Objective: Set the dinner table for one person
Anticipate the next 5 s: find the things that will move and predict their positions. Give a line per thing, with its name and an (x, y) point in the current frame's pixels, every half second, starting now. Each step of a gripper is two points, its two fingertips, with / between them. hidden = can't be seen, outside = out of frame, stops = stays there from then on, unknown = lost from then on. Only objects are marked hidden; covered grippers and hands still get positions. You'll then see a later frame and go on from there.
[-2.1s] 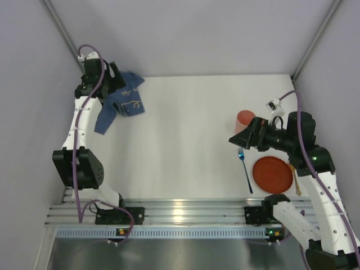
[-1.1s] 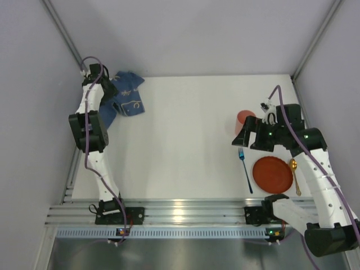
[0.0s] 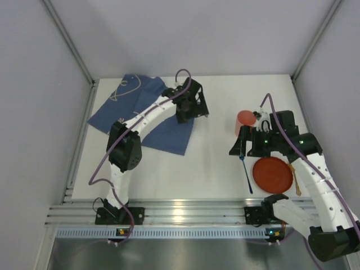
blue cloth placemat: (146, 114) (154, 118) (155, 118) (166, 126) (182, 140) (183, 142) (183, 142) (183, 142) (184, 143) (184, 145) (183, 148)
robot's left gripper: (187, 121)/(204, 115) (158, 133)/(177, 128) (166, 144)/(180, 141) (183, 148)/(183, 148) (214, 164)/(229, 156) (191, 147)/(208, 138) (140, 160)/(157, 153) (134, 170)/(152, 163) (133, 183)/(149, 174) (146, 176)/(146, 176) (133, 190)/(150, 179)
robot's right gripper: (230, 152)/(247, 154) (229, 155)/(246, 155) (231, 155)/(248, 155) (235, 160)/(253, 161) (237, 167)/(257, 166) (237, 141)/(258, 141) (225, 116)/(245, 117) (230, 105)/(249, 108) (228, 118)/(246, 121) (226, 118)/(244, 121) (230, 119)/(240, 121)

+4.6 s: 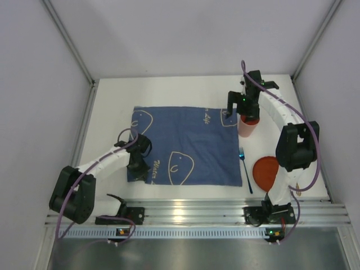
pink cup: (248, 123) (247, 121) (237, 115) (226, 112) (224, 115) stops
red plate: (272, 174) (272, 174) (272, 174) (272, 174) (272, 174) (272, 174) (272, 174) (272, 174) (270, 174) (268, 156) (231, 136)
robot's left gripper: (145, 180)/(145, 180) (133, 191)/(150, 180) (140, 171)/(157, 162) (143, 163)/(161, 156) (142, 163)/(160, 157) (183, 135)/(203, 138) (202, 146)/(221, 149) (187, 152)/(206, 153) (179, 150)/(199, 151) (176, 152)/(195, 153) (161, 136)/(182, 134)
robot's right gripper: (226, 118)/(244, 121) (234, 120)/(236, 120) (232, 102)/(232, 101) (217, 116)/(217, 116) (211, 119)/(225, 116) (236, 115)/(260, 115) (249, 172)/(268, 179) (246, 166)/(259, 171) (249, 168)/(250, 168) (252, 156)/(252, 156) (225, 97)/(226, 97)

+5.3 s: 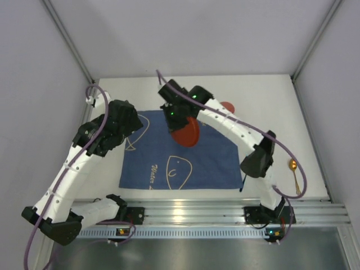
red plate: (184, 130) (184, 147) stops
blue fork: (247, 170) (247, 170) (247, 170) (247, 170) (247, 170) (249, 170) (251, 166) (258, 130) (258, 132) (256, 133) (232, 128)
robot's left gripper: (115, 134)/(136, 122) (108, 152)/(127, 139) (124, 143)/(144, 134) (146, 139)/(165, 133) (149, 139)/(168, 134) (152, 139)/(170, 135) (156, 134)/(174, 131) (204, 122)/(222, 125) (236, 132)/(251, 134) (250, 147)/(258, 149) (244, 149)/(244, 149)
robot's right gripper: (171, 131)/(171, 131) (165, 154)/(168, 153) (189, 144)/(208, 141) (243, 153)/(255, 159) (247, 160)/(255, 165) (249, 165)/(253, 167) (254, 162)/(254, 162) (262, 122)/(263, 122) (262, 123)/(262, 123) (260, 125)/(260, 125) (248, 122)/(269, 129)

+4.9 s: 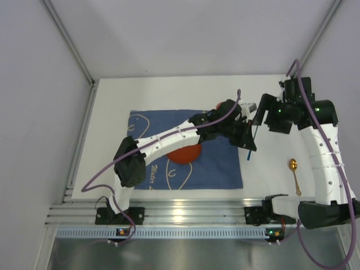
blue fork: (255, 134) (169, 110) (151, 145) (152, 145) (150, 151) stops
gold spoon: (295, 176) (295, 176) (295, 176) (295, 176) (295, 176) (295, 176) (295, 176) (295, 176) (295, 176) (293, 175) (286, 165)
robot's left gripper: (256, 149)/(256, 149) (177, 129)/(177, 129) (154, 159)/(154, 159) (155, 159)/(155, 159) (144, 160)/(150, 159) (143, 131)/(149, 129) (155, 147)/(159, 145) (158, 145)/(162, 144) (158, 145)/(161, 144) (155, 141)/(159, 140) (151, 142)/(155, 141)
robot's right gripper: (252, 123)/(268, 128) (247, 124)/(267, 131) (243, 129)/(262, 135) (242, 132)/(262, 138) (242, 132)/(262, 138) (260, 145)/(281, 155) (280, 158)/(297, 174) (286, 162)/(302, 177) (287, 165)/(302, 179) (288, 163)/(295, 170) (291, 161)/(291, 161)

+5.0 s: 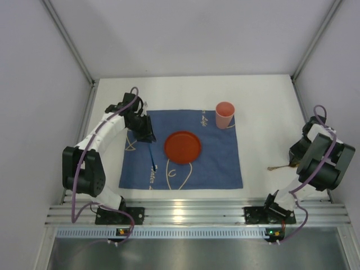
gold spoon: (285, 166) (296, 145) (298, 142) (298, 142) (298, 142) (298, 142) (298, 142) (297, 138) (285, 130) (280, 115) (271, 112)
robot's left gripper: (152, 142)/(155, 141) (150, 137)/(154, 136) (154, 146)/(158, 144) (157, 149)/(160, 147) (158, 146)/(162, 145) (161, 144)/(165, 143) (172, 143)/(175, 143) (171, 145)/(175, 145) (170, 143)/(174, 143) (196, 109)/(202, 108) (245, 121)/(257, 120)
robot's right gripper: (291, 162)/(292, 163) (268, 128)/(268, 128) (264, 108)/(279, 119) (294, 139)/(305, 155) (295, 143)/(303, 159) (294, 141)/(300, 156) (297, 137)/(301, 148) (297, 136)/(298, 137) (291, 133)/(291, 133) (283, 109)/(283, 109) (271, 110)/(271, 110)

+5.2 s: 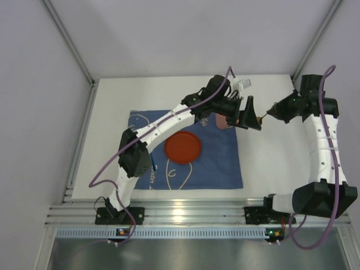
gold spoon: (267, 114) (254, 120) (246, 124) (239, 137) (233, 149) (233, 146) (229, 141) (223, 130) (216, 129) (213, 133) (214, 133)
robot's left gripper: (248, 127)/(260, 127) (247, 133)/(256, 135) (244, 135)/(245, 136) (224, 160)/(225, 160) (227, 159)/(227, 160) (227, 155)/(227, 156) (223, 147)/(224, 147) (220, 118)/(221, 117) stops
robot's right gripper: (269, 112)/(269, 112) (255, 118)/(255, 118) (250, 120)/(250, 120) (249, 109)/(260, 116) (237, 128)/(237, 128) (236, 132)/(237, 132) (237, 132)/(237, 132) (226, 136)/(226, 136) (220, 141)/(228, 142) (230, 125)/(235, 129) (217, 130)/(219, 133)

